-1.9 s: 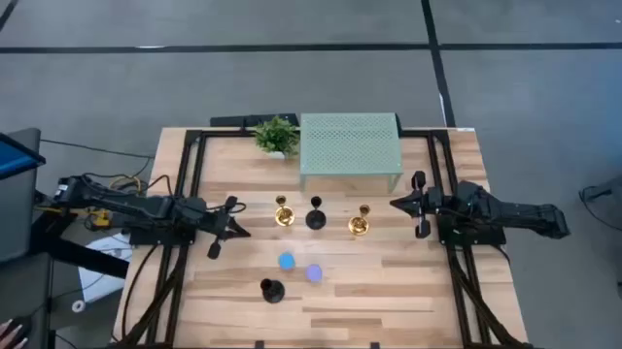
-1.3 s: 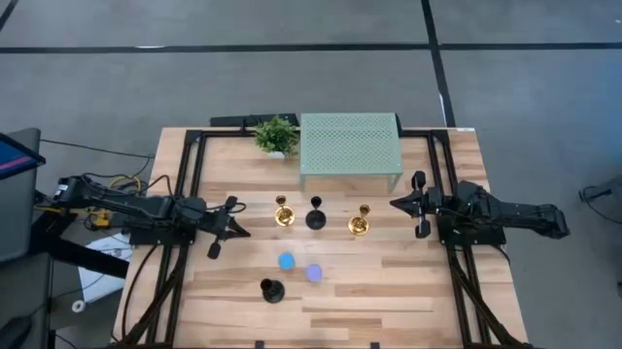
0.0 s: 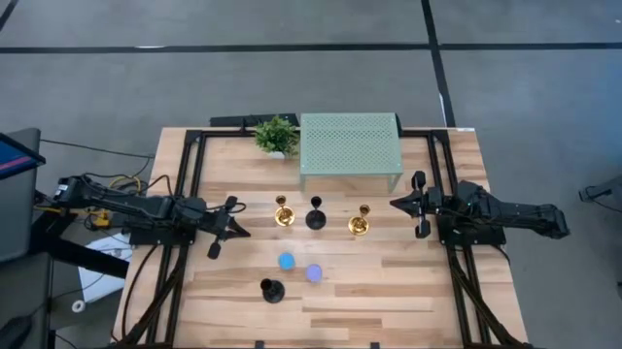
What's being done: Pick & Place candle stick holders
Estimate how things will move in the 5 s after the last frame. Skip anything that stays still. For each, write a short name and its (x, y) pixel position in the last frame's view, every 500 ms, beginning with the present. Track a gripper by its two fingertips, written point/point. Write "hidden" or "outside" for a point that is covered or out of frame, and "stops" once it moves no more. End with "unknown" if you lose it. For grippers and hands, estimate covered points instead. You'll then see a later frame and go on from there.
robot's left gripper: (251, 236)/(250, 236) (252, 235)/(252, 235) (253, 229)/(253, 229) (255, 219)/(255, 220) (256, 212)/(256, 213) stops
robot's right gripper: (390, 203)/(390, 203) (390, 203)/(390, 203) (390, 203)/(390, 203) (390, 203)/(390, 203) (390, 203)/(390, 203) (382, 215)/(382, 215) (382, 222)/(382, 222) (377, 222)/(377, 222) (372, 224)/(373, 215) (365, 224)/(366, 217) (356, 226)/(357, 220)

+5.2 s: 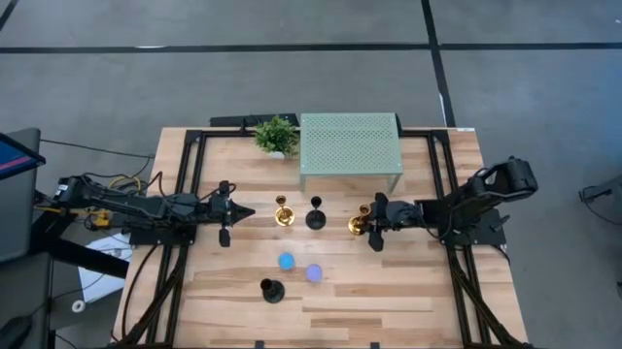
gold candlestick holder: (360, 221) (359, 219) (361, 220) (371, 208) (382, 182) (383, 152) (381, 131) (379, 110) (355, 111) (342, 111) (348, 108)
robot's right gripper: (353, 226)/(355, 220) (353, 223)/(353, 222) (355, 223)/(355, 222) (365, 213)/(365, 212) (375, 184)/(375, 184) (377, 152)/(377, 151) (377, 128)/(377, 128) (371, 113)/(371, 113) (346, 120)/(346, 120) (334, 118)/(334, 118) (347, 115)/(347, 115)

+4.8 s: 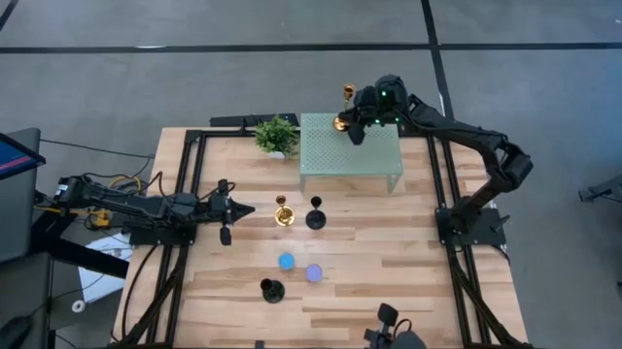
gold candlestick holder: (344, 110) (355, 107) (376, 107) (388, 110) (386, 112) (384, 114) stops
robot's right gripper: (339, 115)/(339, 115) (351, 113)/(351, 113) (366, 111)/(366, 110) (382, 114)/(382, 114) (378, 117)/(378, 117) (377, 118)/(377, 118) (376, 121)/(379, 117) (384, 125)/(388, 121) (382, 144)/(384, 139) (377, 176)/(378, 171) (369, 192)/(369, 185)

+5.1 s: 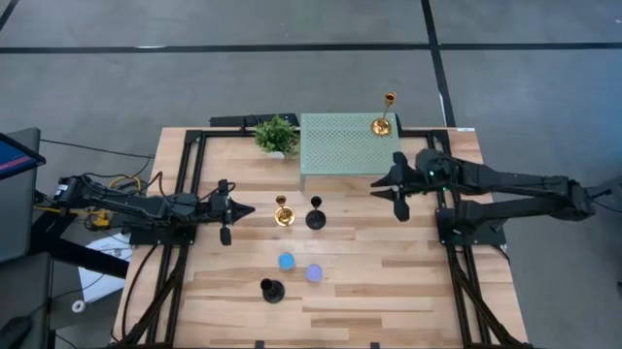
robot's right gripper: (370, 194)/(370, 187) (372, 206)/(372, 199) (372, 209)/(372, 202) (372, 209)/(372, 202) (371, 206)/(371, 199) (371, 206)/(371, 200) (370, 209)/(370, 203) (354, 224)/(354, 218) (335, 231)/(336, 225) (323, 244)/(324, 238) (328, 265)/(327, 259)

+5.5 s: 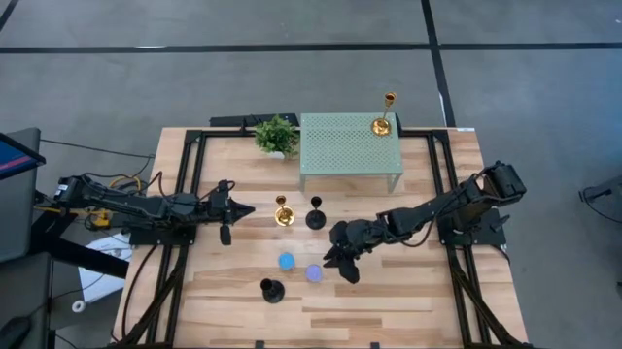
purple round candle: (314, 273) (314, 273) (315, 273) (314, 274) (314, 275) (314, 275) (314, 275) (318, 278) (323, 270) (330, 239) (330, 185)
robot's right gripper: (324, 267)/(324, 261) (314, 273)/(315, 267) (317, 271)/(319, 265) (319, 270)/(320, 264) (319, 272)/(321, 267) (318, 275)/(320, 269) (318, 274)/(319, 271) (319, 272)/(319, 272) (324, 266)/(324, 266) (333, 231)/(333, 231) (335, 176)/(335, 176)

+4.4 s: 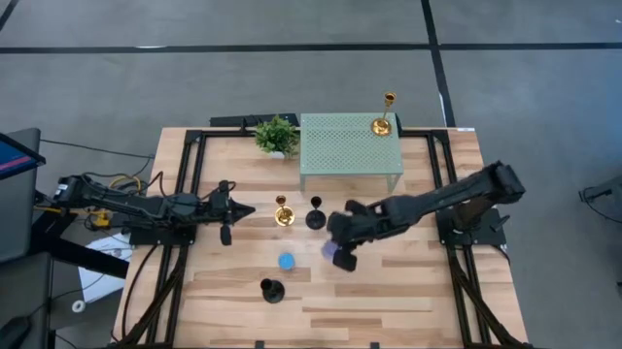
purple round candle: (330, 250) (328, 196) (334, 142) (346, 125) (347, 130) (351, 126) stops
robot's right gripper: (332, 239)/(332, 239) (334, 186)/(334, 186) (339, 133)/(339, 133) (347, 122)/(347, 122) (341, 125)/(341, 125) (350, 117)/(350, 117) (350, 120)/(350, 120) (352, 115)/(352, 115) (352, 117)/(352, 117) (351, 119)/(351, 119) (352, 122)/(352, 122)

